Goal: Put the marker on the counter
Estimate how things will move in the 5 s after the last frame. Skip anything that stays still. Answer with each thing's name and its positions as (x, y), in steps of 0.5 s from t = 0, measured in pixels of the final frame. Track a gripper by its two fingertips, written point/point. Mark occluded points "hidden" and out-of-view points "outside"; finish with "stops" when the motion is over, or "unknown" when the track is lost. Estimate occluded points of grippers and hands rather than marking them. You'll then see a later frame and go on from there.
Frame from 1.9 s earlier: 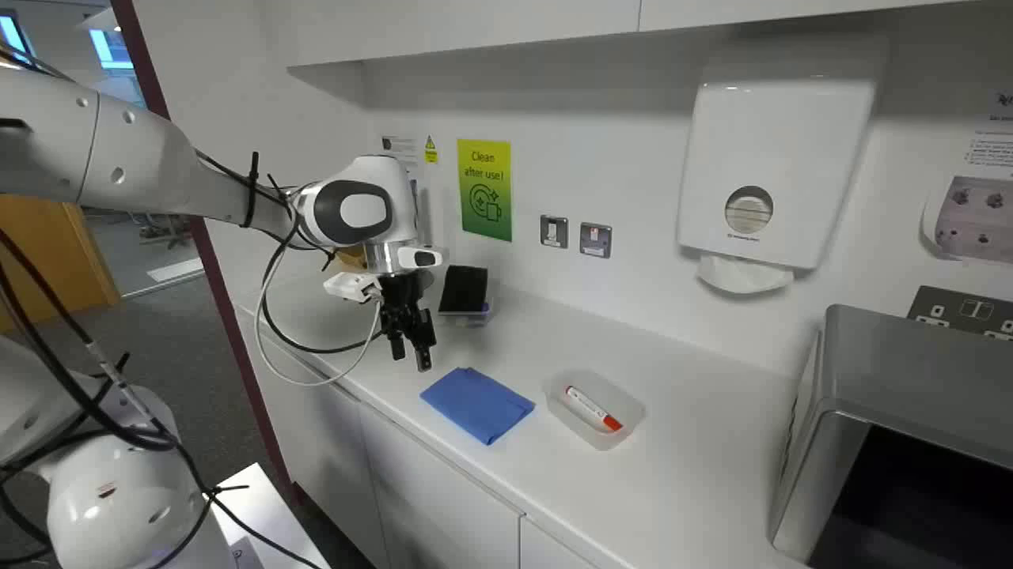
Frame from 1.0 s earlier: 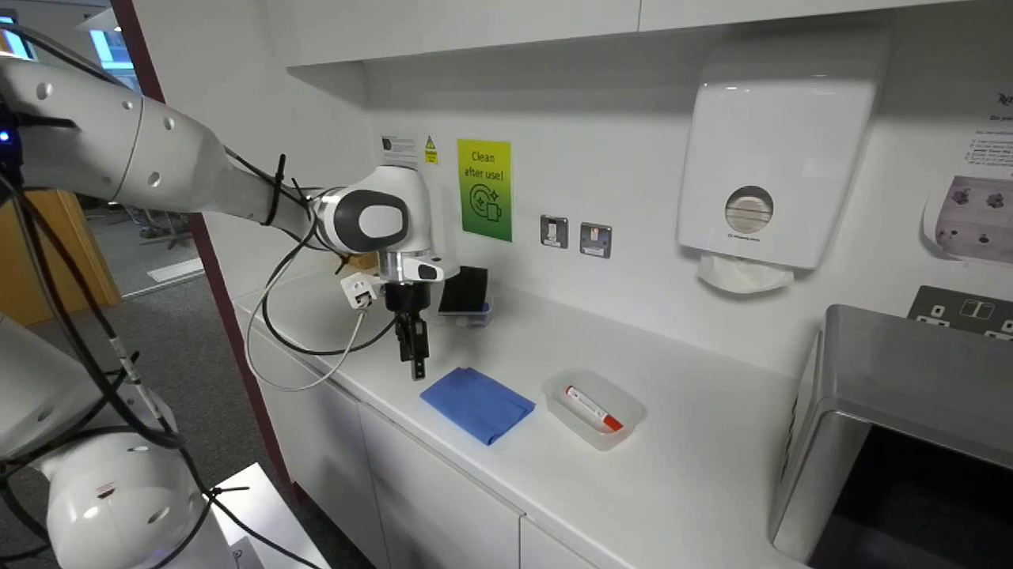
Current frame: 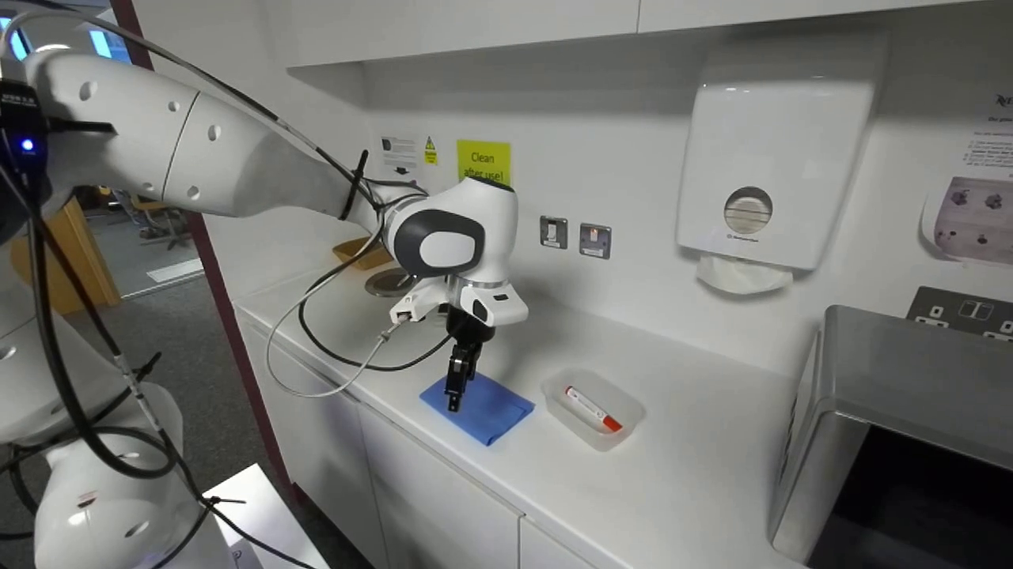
gripper: (456, 411)/(468, 381) (458, 411)/(469, 381) (497, 431)/(521, 400) (541, 411)/(578, 389) (567, 392)/(609, 376) (576, 391)/(615, 373) (563, 385)/(597, 367) (561, 383)/(596, 365) (560, 393)/(592, 378) (562, 399)/(587, 387) (577, 415)/(601, 406)

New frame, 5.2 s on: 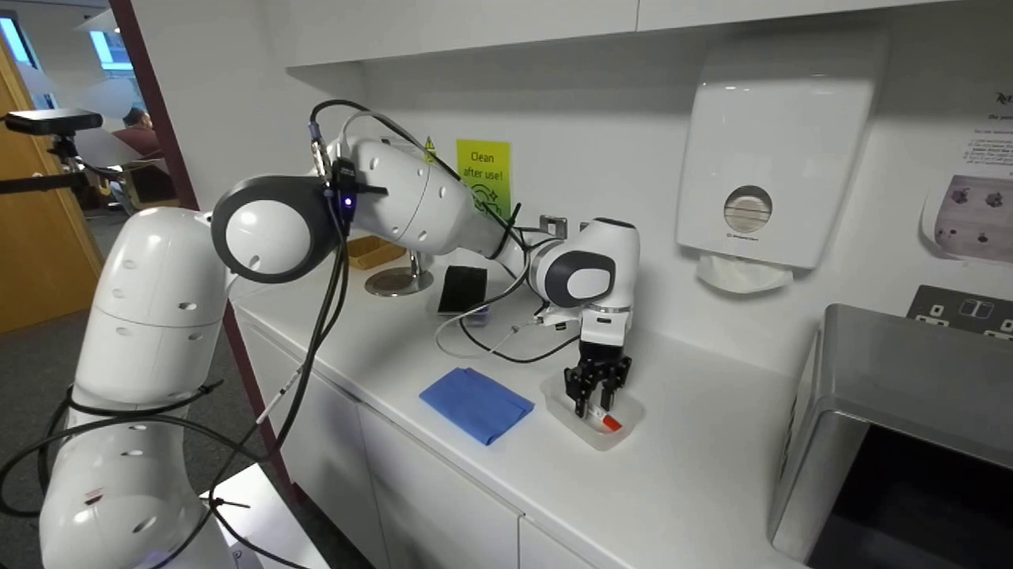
white marker with red cap: (594, 408) (595, 408) (597, 408) (598, 405) (598, 403) (594, 400) (589, 401) (593, 398) (606, 388) (610, 365) (601, 327)
gripper: (582, 418)/(605, 409) (590, 411)/(613, 401) (587, 410)/(609, 400) (584, 408)/(604, 399) (581, 406)/(602, 396) (579, 404)/(597, 395) (581, 402)/(588, 398) (584, 400)/(591, 396) (594, 389)/(600, 385) (601, 367)/(608, 363) (591, 326)/(596, 321)

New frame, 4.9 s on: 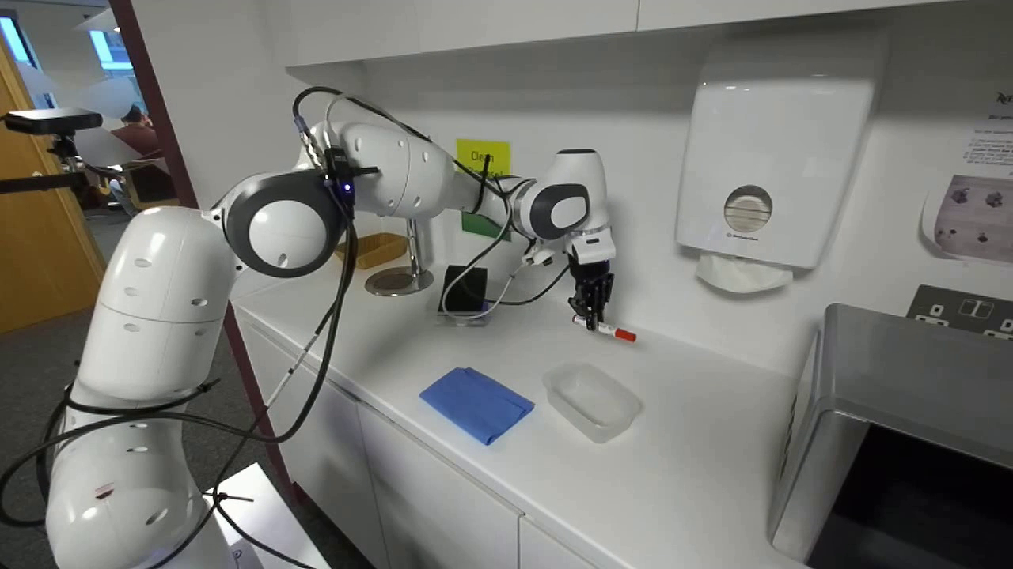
white marker with red cap: (605, 329) (577, 313) (567, 325) (566, 334) (568, 338) stops
gripper: (594, 331)/(599, 326) (567, 310)/(571, 305) (554, 327)/(557, 324) (559, 338)/(562, 335) (563, 337)/(566, 333) (560, 340)/(569, 328) (558, 337)/(571, 324) (555, 309)/(569, 296) (552, 297)/(564, 284) (534, 299)/(545, 285) (511, 301)/(524, 289)

